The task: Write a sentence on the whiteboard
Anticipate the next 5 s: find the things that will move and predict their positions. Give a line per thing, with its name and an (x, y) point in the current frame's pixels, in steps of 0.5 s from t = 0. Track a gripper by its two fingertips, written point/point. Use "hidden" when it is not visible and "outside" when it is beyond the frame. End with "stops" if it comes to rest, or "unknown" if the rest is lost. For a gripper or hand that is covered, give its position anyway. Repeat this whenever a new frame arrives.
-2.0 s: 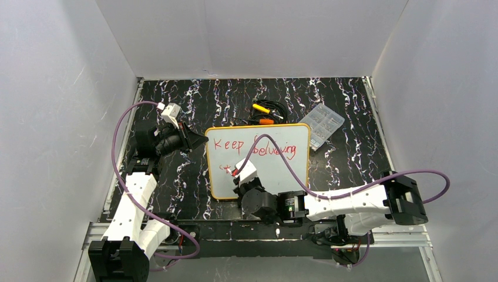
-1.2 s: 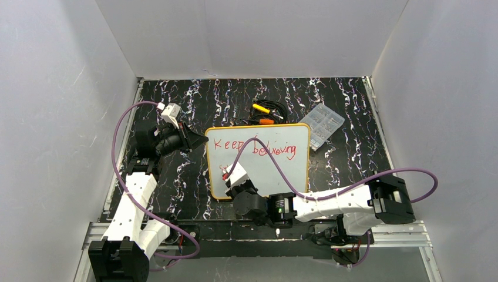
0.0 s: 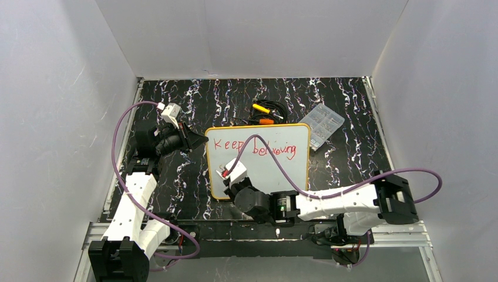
white marker pen: (226, 178) (237, 178) (241, 176) (241, 175) (241, 178) (243, 176) (248, 175) stops
robot's right gripper: (225, 179)/(226, 179) (239, 179)/(240, 178) (242, 176)/(243, 175) (242, 176)/(243, 175) (242, 180)/(243, 179) (244, 177)/(245, 176) (248, 176)/(249, 176) (249, 177)/(250, 177) (250, 181)/(251, 180) (252, 177)/(254, 177) (251, 175)/(252, 175)

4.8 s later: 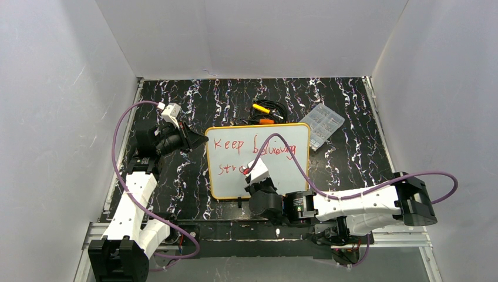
white marker pen: (247, 176) (251, 176) (252, 178) (253, 176) (255, 177) (255, 179) (262, 176) stops
robot's right gripper: (251, 176)/(252, 175) (254, 175)/(255, 174) (254, 179)/(255, 178) (255, 177)/(256, 177) (257, 177)/(258, 176) (258, 180)/(259, 179) (264, 176)/(265, 176) stops

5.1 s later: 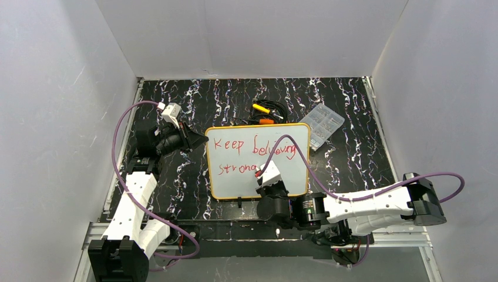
white marker pen: (260, 177) (258, 182) (257, 181) (261, 179) (262, 180) (260, 176) (257, 170) (258, 154) (258, 145) (256, 162) (260, 164)
robot's left gripper: (207, 137)/(208, 137) (207, 137)/(208, 137) (207, 137)/(208, 137) (207, 137)/(208, 137) (207, 137)/(208, 137) (207, 137)/(208, 137) (204, 140)/(213, 142) (191, 130)/(207, 135) (226, 140)/(235, 156) (247, 162)/(251, 177) (252, 173)/(253, 175)
robot's right gripper: (263, 178)/(264, 177) (262, 185)/(263, 184) (254, 180)/(255, 180) (263, 181)/(264, 180) (265, 182)/(266, 182) (266, 183)/(267, 182) (257, 170)/(258, 169) (263, 136)/(264, 136) (258, 146)/(259, 146) (255, 162)/(255, 162) (256, 166)/(256, 164)

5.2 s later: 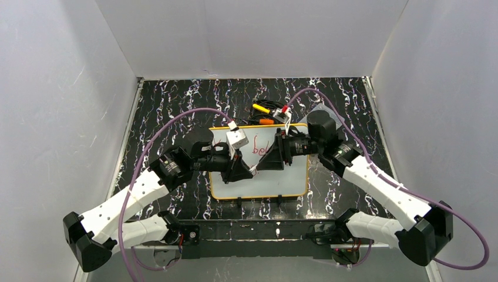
white marker pen: (261, 164) (262, 159) (264, 150) (266, 150) (268, 153) stops
robot's left gripper: (253, 173)/(253, 175) (257, 168)/(258, 169) (243, 148)/(255, 160) (172, 120)/(191, 116) (185, 160)/(196, 154) (198, 162)/(207, 157) (204, 165)/(211, 161) (198, 165)/(203, 163) stops
robot's right gripper: (256, 167)/(259, 161) (256, 156)/(257, 154) (262, 145)/(262, 144) (266, 141)/(267, 140) (270, 144)/(270, 143) stops

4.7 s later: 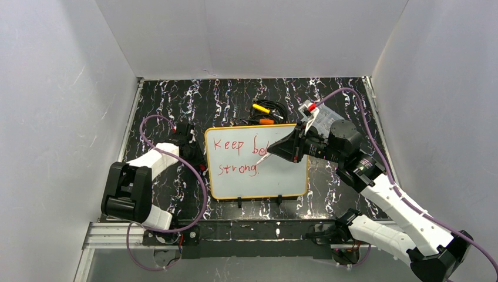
white marker pen: (268, 154) (268, 154) (268, 155) (269, 155) (269, 152) (270, 138) (260, 146) (259, 149) (258, 152) stops
red marker cap: (202, 167) (202, 167) (201, 167) (198, 167) (195, 163) (196, 136) (233, 168) (241, 168) stops
robot's left gripper: (198, 166)/(204, 164) (198, 163)/(201, 162) (197, 166)/(202, 165) (198, 166)/(200, 166) (189, 160)/(191, 159) (197, 139)/(200, 140) (233, 169)/(234, 171) (241, 169)/(242, 171) stops
robot's right gripper: (268, 147)/(269, 146) (268, 148)/(269, 147) (269, 148)/(269, 147) (269, 148)/(270, 147) (271, 146)/(272, 145) (271, 131)/(272, 130) (261, 137)/(261, 136) (260, 143)/(260, 142) stops

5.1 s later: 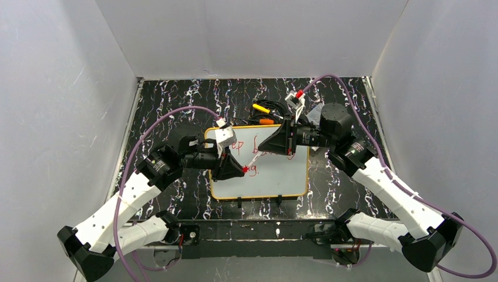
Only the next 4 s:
white marker pen: (258, 154) (260, 153) (261, 150) (261, 150) (260, 151) (292, 124) (331, 142) (333, 157) (317, 161)
red marker cap: (245, 169) (248, 166) (250, 163) (251, 163) (251, 163) (285, 135) (329, 152) (332, 167) (316, 174)
robot's left gripper: (244, 171)/(245, 173) (248, 167)/(248, 169) (250, 163)/(250, 165) (252, 163)/(252, 164) (251, 163)/(252, 165) (234, 124)/(247, 139) (170, 114)/(192, 109) (163, 136)/(186, 130) (151, 137)/(175, 129)
robot's right gripper: (258, 147)/(259, 146) (257, 148)/(258, 147) (257, 146)/(258, 145) (257, 146)/(258, 145) (255, 146)/(256, 145) (289, 119)/(290, 118) (341, 132)/(343, 132) (333, 157)/(335, 157) (327, 145)/(346, 150)

